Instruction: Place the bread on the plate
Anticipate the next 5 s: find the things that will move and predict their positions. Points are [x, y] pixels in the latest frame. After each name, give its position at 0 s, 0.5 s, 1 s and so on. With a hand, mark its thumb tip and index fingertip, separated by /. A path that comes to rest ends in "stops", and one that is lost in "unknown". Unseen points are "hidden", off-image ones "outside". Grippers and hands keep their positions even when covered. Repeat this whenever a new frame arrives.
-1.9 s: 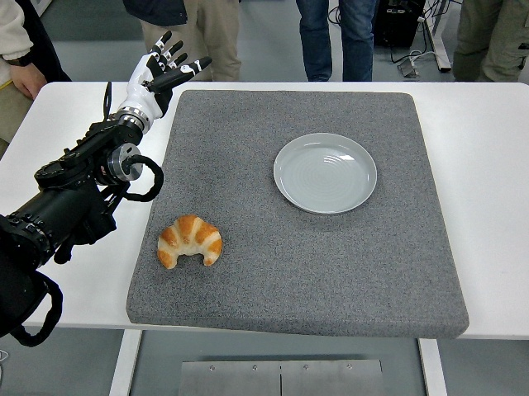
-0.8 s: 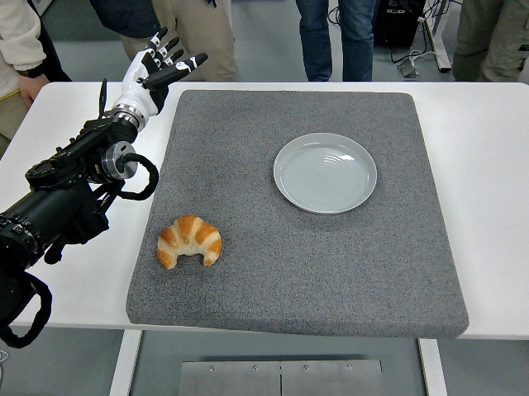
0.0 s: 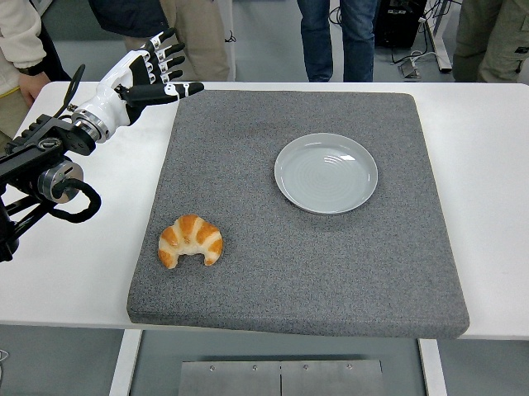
white and black robot hand: [203, 87]/[174, 31] [189, 125]/[183, 49] [167, 165]/[184, 83] [160, 198]/[195, 122] [158, 247]/[202, 174] [176, 259]/[218, 186] [182, 271]/[221, 200] [186, 271]/[222, 200] [189, 266]/[222, 196] [193, 257]/[218, 216] [188, 247]/[207, 219]

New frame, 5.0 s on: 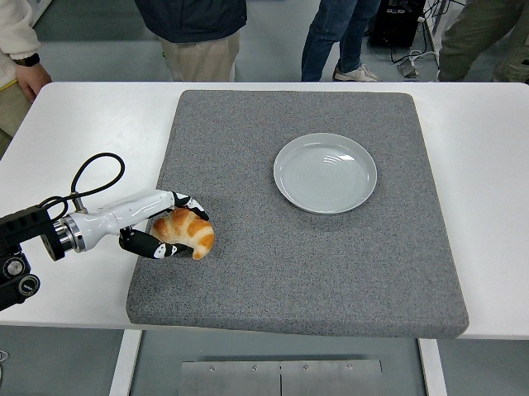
croissant: [183, 232] [177, 179] [177, 124] [205, 95] [251, 77] [302, 81] [334, 120] [308, 148] [292, 155] [302, 162] [307, 172]
white and black robot hand: [188, 247]/[207, 219] [182, 195]/[203, 166] [182, 142]/[203, 111] [210, 113]/[231, 82] [254, 95]/[278, 64] [304, 98]/[331, 69] [335, 135]/[362, 112] [310, 160]/[334, 139] [294, 166]/[316, 146] [303, 172]/[326, 153] [308, 182]/[331, 163]

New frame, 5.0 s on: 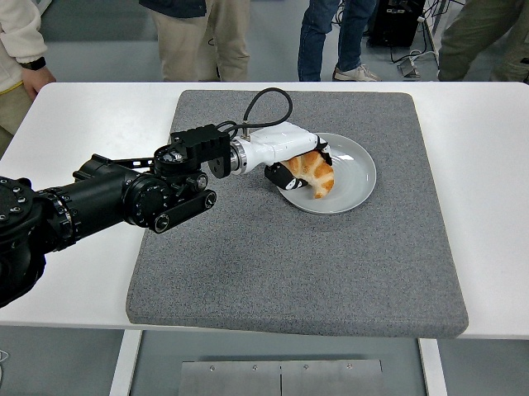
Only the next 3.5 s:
white and black robot hand: [308, 182]/[331, 163] [304, 188]/[327, 168] [301, 189]/[334, 150] [317, 187]/[361, 130] [352, 136]/[383, 56] [337, 48]/[320, 8] [281, 32]/[242, 0] [231, 48]/[195, 24]

